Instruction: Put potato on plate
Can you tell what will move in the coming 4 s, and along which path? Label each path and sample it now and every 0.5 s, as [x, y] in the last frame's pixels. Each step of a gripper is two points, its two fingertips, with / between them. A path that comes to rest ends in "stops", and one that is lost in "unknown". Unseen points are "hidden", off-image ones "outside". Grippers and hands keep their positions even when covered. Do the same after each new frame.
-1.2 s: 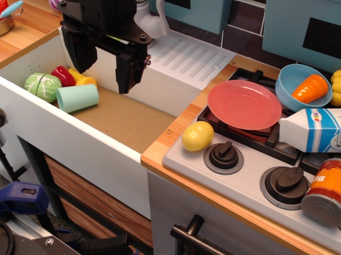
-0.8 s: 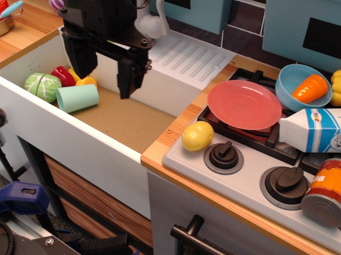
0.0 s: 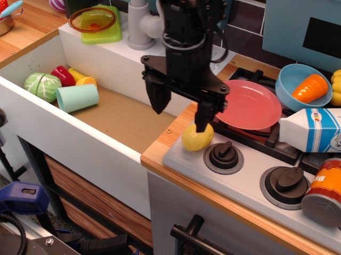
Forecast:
yellow potato: [198, 136] [198, 136] [194, 135] [188, 135] [181, 87] [221, 78] [254, 83] [264, 94] [266, 94]
black robot gripper: [159, 114]/[200, 132] [172, 121]/[212, 138] [174, 135]/[210, 148] [174, 144]/[203, 154] [164, 97]/[194, 109] [204, 87]/[234, 100] [229, 83]/[262, 98] [229, 84]/[267, 101] [229, 84]/[267, 101]

